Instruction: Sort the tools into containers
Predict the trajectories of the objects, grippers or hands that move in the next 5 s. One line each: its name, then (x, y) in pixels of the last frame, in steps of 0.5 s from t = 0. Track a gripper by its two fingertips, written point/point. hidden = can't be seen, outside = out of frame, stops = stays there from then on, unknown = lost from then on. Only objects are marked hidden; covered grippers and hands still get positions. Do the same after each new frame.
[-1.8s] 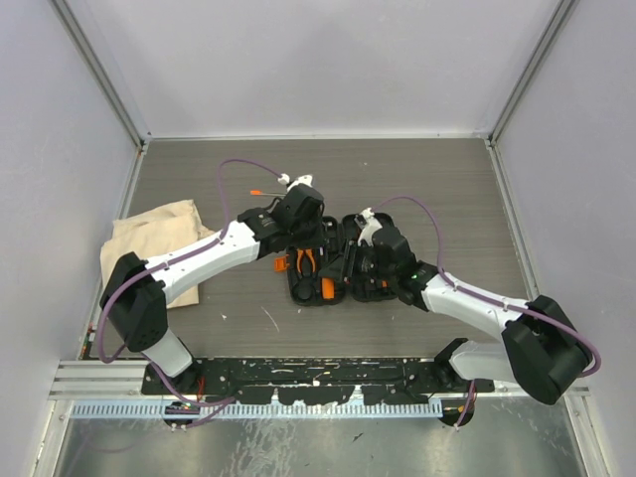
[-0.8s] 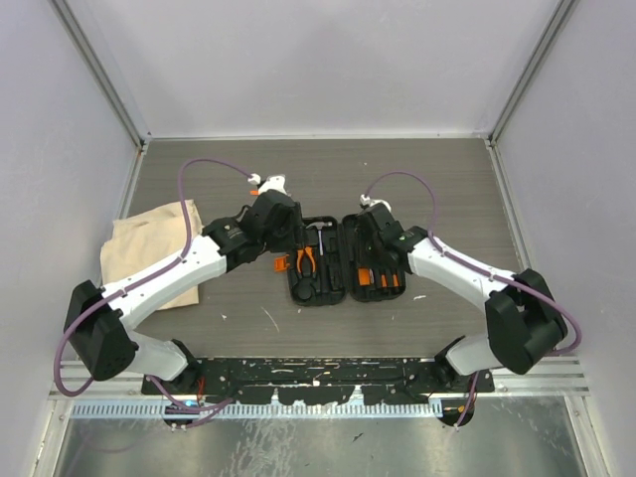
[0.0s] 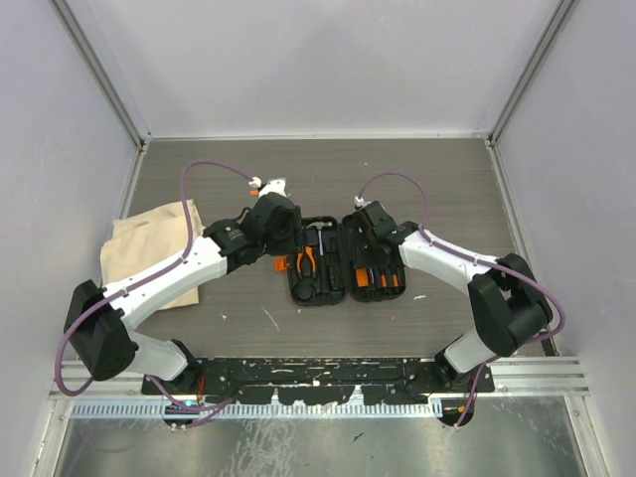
robot's left gripper: (287, 243)/(305, 241) (287, 245)/(305, 244) (291, 247)/(308, 246) (328, 232)/(341, 233) (341, 233)/(352, 234) (347, 236)/(353, 237) (353, 233)/(356, 233) (351, 235)/(354, 235) stops

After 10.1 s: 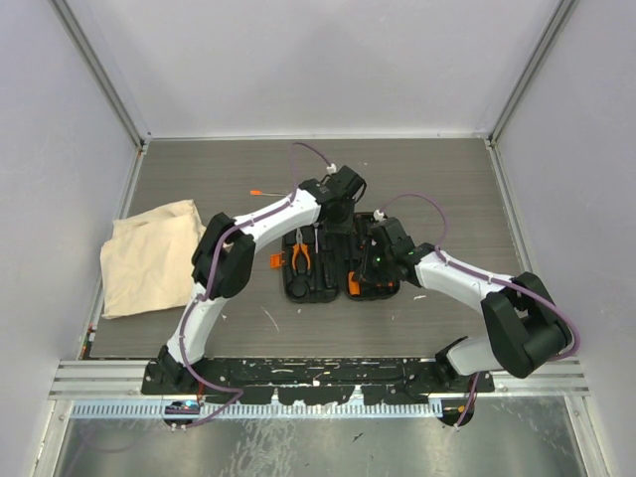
robot's left gripper: (344, 234)/(347, 234) (347, 230)/(349, 230) (348, 236)/(349, 236) (347, 236)/(348, 236) (348, 238)/(349, 238) (347, 240)/(348, 240) (346, 244)/(347, 244) (347, 243)/(347, 243) (350, 238)/(352, 238) (352, 225)/(358, 226) (311, 231)/(322, 232)

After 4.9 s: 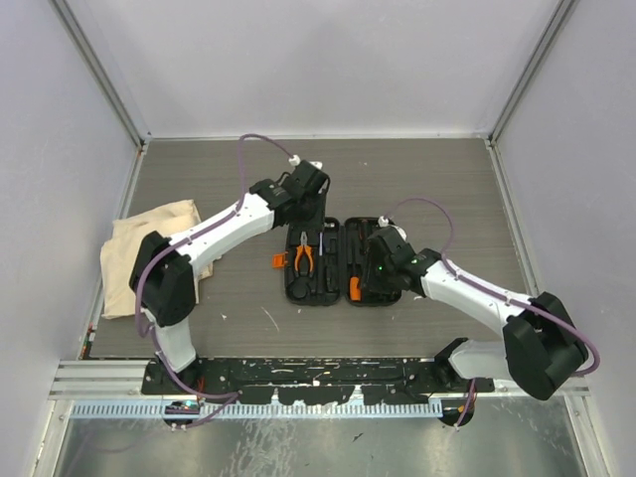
robot's left gripper: (313, 229)/(324, 230) (305, 241)/(315, 242) (313, 246)/(323, 247) (329, 261)/(338, 261) (337, 274)/(345, 274) (344, 277)/(351, 278) (351, 276)/(359, 277) (352, 283)/(359, 283) stops
robot's right gripper: (359, 285)/(369, 287) (356, 270)/(362, 271) (354, 274)/(358, 274) (359, 242)/(363, 243) (355, 243)/(358, 244) (354, 241)/(358, 242) (354, 240)/(358, 241) (354, 240)/(358, 241) (355, 241)/(357, 242) (355, 243)/(358, 243) (354, 230)/(358, 231)

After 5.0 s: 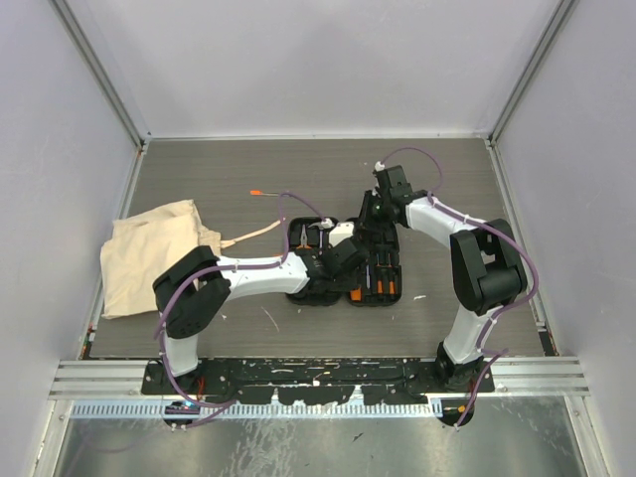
black tool case: (344, 261) (344, 261) (344, 261) (344, 261) (344, 261) (344, 261) (347, 262) (347, 265) (339, 273) (334, 273) (330, 273)
orange and black screwdriver: (355, 266) (355, 266) (355, 266) (355, 266) (355, 266) (355, 266) (359, 266) (359, 269) (350, 282) (343, 283) (338, 284)
robot's left gripper: (352, 284)/(356, 284) (352, 284)/(356, 284) (352, 284)/(356, 284) (352, 284)/(356, 284) (352, 284)/(356, 284) (352, 285)/(356, 284) (355, 288)/(359, 288) (355, 288)/(359, 287) (337, 298)/(340, 297) (324, 294)/(326, 294) (317, 289)/(328, 291)
robot's right gripper: (355, 230)/(357, 230) (354, 232)/(354, 232) (352, 235)/(352, 235) (352, 235)/(352, 235) (351, 237)/(351, 237) (351, 237)/(351, 237) (351, 236)/(351, 236) (351, 237)/(351, 237) (352, 249)/(352, 249) (350, 256)/(350, 256) (363, 241)/(366, 242)

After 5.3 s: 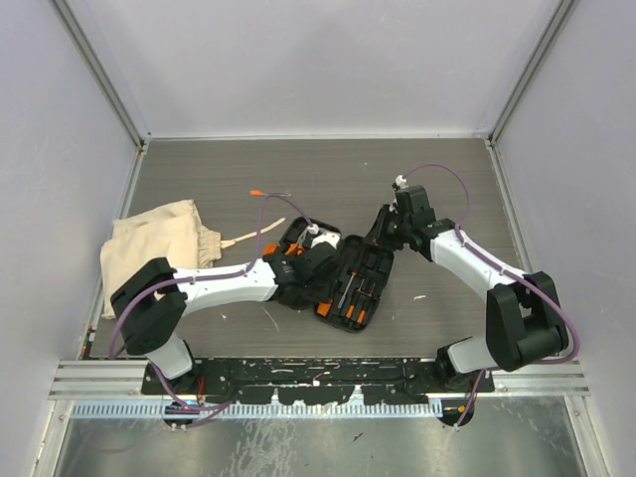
robot's right gripper: (364, 241)/(367, 242) (360, 240)/(363, 241) (345, 249)/(347, 250) (345, 249)/(348, 250) (345, 250)/(347, 251) (345, 249)/(349, 250) (344, 254)/(346, 255) (343, 257)/(345, 257) (343, 257)/(345, 257) (346, 249)/(348, 249) (346, 249)/(348, 250)

